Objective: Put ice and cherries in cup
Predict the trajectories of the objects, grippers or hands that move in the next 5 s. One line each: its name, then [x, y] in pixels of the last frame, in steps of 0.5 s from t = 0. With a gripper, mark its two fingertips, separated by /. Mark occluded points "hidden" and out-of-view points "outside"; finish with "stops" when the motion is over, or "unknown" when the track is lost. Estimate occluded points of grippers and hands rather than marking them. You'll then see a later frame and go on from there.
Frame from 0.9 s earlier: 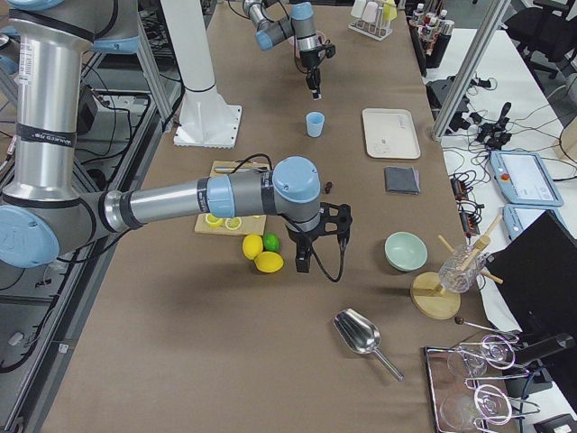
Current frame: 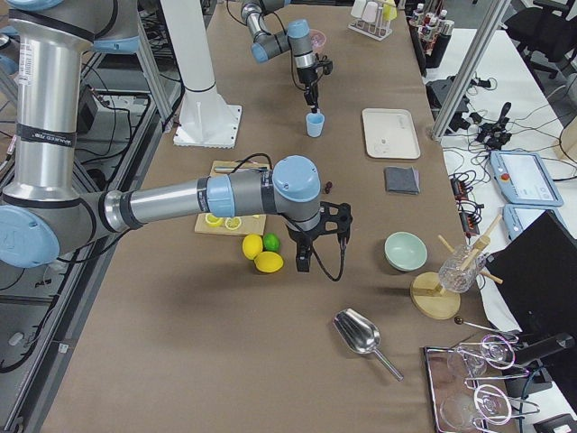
dark red cherries: [328, 188] hidden hidden hidden [328, 188] [328, 188] [328, 188] [328, 188] [329, 186] [332, 173] [335, 123]
robot's left gripper: [315, 111]/[313, 114] [323, 87]/[320, 95] [343, 64]/[342, 73] [364, 39]/[364, 47] [372, 12]/[372, 22] [372, 3]/[372, 13] stops
robot's right gripper: [310, 234]/[307, 266] [323, 218]/[321, 249] [339, 187]/[337, 214] [335, 173]/[334, 194] [329, 171]/[331, 191] [324, 178]/[328, 196] [324, 178]/[328, 195] [325, 183]/[329, 196] [328, 185]/[329, 189] [335, 162]/[336, 166] [332, 117]/[333, 120]

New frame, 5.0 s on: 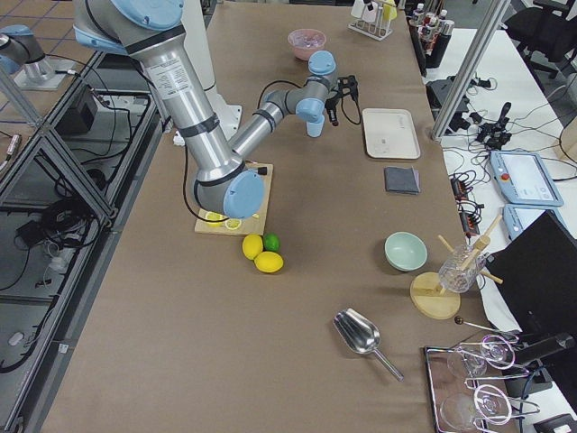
dark red cherries: [335, 124] [324, 114] [313, 106] [313, 113] [314, 118] hidden hidden hidden hidden hidden hidden
robot's left gripper: [370, 0]/[369, 10] outside/[365, 7] outside/[364, 5] outside/[364, 6] outside/[364, 6] outside/[362, 4] outside outside outside outside outside
robot's right gripper: [333, 119]/[334, 122] [316, 98]/[317, 101] [311, 100]/[312, 103] [311, 109]/[312, 112] [312, 112]/[313, 119] [316, 101]/[317, 119] [322, 126]/[322, 146] [316, 195]/[321, 220] [300, 249]/[302, 279] [294, 266]/[294, 299] [293, 276]/[292, 309]

